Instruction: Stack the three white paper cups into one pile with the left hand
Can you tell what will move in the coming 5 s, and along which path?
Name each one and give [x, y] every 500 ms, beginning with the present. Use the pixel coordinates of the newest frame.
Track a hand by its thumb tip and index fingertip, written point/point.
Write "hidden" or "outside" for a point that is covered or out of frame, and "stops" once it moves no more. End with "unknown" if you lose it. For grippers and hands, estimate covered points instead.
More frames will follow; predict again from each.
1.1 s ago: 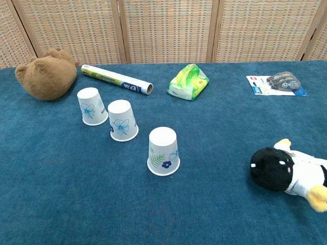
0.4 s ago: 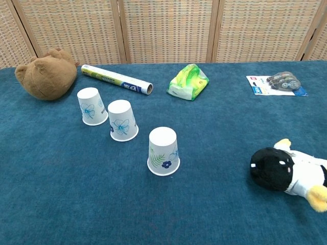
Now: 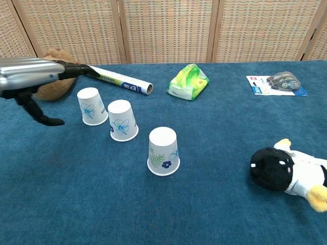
white paper cup with blue flower: [123, 121] [123, 121] [122, 120] [113, 103] [81, 67] [77, 78] [82, 87] [91, 103] stops
five-fingered robot hand: [64, 122]/[100, 76] [107, 124]/[135, 86] [110, 121]/[125, 100] [102, 103]/[114, 82] [69, 68]/[80, 44] [66, 79]/[75, 57] [71, 82]/[82, 55] [83, 90]/[108, 42] [112, 148]/[152, 102] [141, 157]/[173, 118] [152, 152]/[168, 128]

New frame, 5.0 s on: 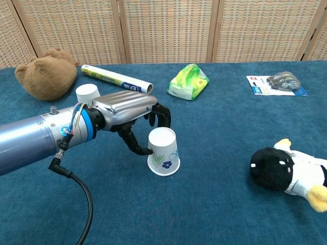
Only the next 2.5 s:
white paper cup with green fern: [163, 152] [144, 112] [74, 62] [60, 71] [81, 80] [90, 102]
five-fingered robot hand: [152, 152]/[168, 128] [132, 113]/[144, 87] [62, 64]/[68, 37] [49, 72]/[54, 49] [71, 82]/[76, 60] [65, 73]/[78, 27]

